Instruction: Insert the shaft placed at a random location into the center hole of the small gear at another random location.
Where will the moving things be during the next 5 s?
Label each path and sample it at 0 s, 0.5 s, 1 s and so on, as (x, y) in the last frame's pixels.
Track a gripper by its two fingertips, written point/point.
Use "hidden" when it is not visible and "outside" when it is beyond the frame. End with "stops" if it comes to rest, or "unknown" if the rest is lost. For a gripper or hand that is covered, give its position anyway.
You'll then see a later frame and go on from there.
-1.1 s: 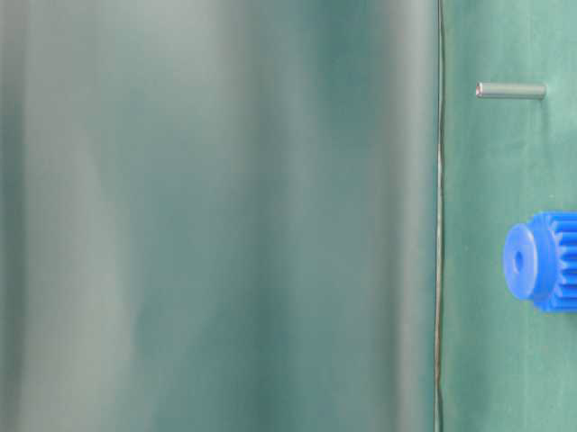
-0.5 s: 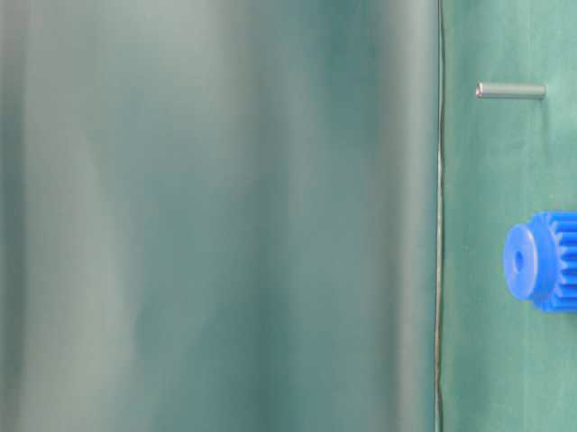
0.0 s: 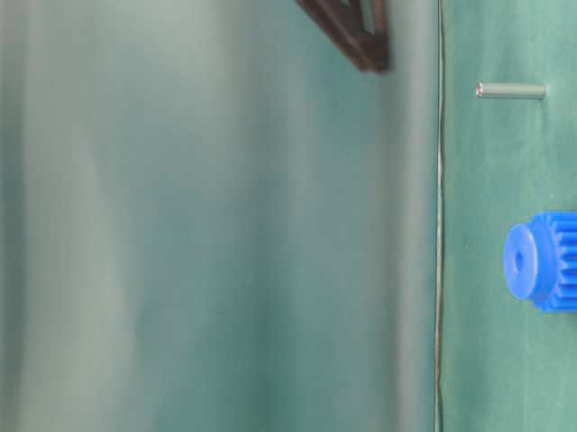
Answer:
silver metal shaft: (511, 91) (511, 91) (510, 90) (497, 89) (454, 91) (429, 92) (434, 141) (444, 204) (457, 252) (473, 260) (478, 261)
black robot gripper: (382, 72)/(365, 69) (458, 97)/(432, 90) (482, 101)/(461, 93) (472, 102)/(466, 98) (428, 102)/(423, 99) (406, 104)/(400, 101) (408, 153)/(403, 149) (417, 218)/(412, 213) (428, 267)/(423, 262) (444, 275)/(439, 270) (450, 278)/(444, 273)

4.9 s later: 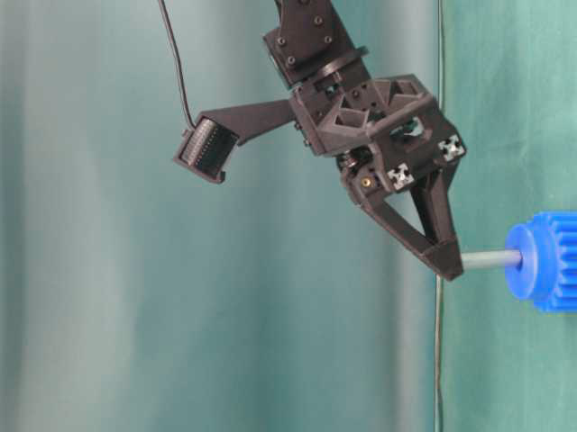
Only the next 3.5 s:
silver metal shaft: (482, 260) (465, 263) (466, 263) hidden hidden hidden hidden (544, 261)
black robot gripper: (454, 278)/(449, 273) (436, 279)/(431, 273) (444, 278)/(439, 273) (475, 278)/(469, 272) (506, 277)/(500, 272) (488, 275)/(478, 267) (456, 273)/(442, 260) (424, 270)/(406, 254)

